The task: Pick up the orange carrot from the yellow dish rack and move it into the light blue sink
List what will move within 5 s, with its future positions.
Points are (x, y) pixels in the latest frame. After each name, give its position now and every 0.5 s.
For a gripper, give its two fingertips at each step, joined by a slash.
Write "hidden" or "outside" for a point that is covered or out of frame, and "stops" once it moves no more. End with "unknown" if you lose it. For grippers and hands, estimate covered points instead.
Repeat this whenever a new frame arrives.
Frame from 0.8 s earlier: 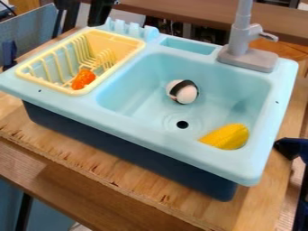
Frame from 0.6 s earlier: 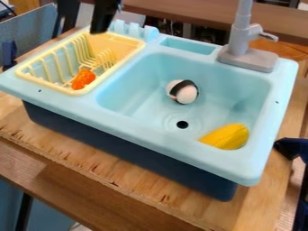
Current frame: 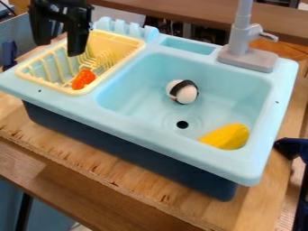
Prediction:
orange toy carrot: (83, 80) (83, 80) (83, 80) (83, 80) (83, 80) (83, 81) (82, 81) (68, 41) (87, 24) (153, 70) (151, 95)
black robot gripper: (42, 44)/(75, 55) (49, 44)/(77, 55) (51, 51)/(77, 61) (53, 58)/(77, 68) (61, 68)/(83, 76) (70, 79)/(89, 85) (75, 84)/(93, 89) (62, 41)/(80, 45) (83, 22)/(100, 26) (149, 69)/(166, 79) (149, 92)/(166, 108)

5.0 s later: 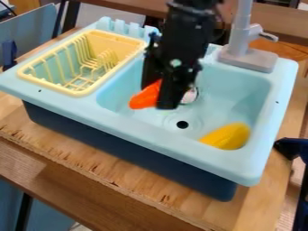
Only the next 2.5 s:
orange toy carrot: (151, 95) (158, 95) (174, 107) (186, 122) (179, 119) (169, 113)
black robot gripper: (149, 92)/(166, 108) (157, 93)/(172, 108) (173, 104)/(189, 119) (184, 120)/(199, 136) (176, 118)/(191, 133) (167, 112)/(181, 127)

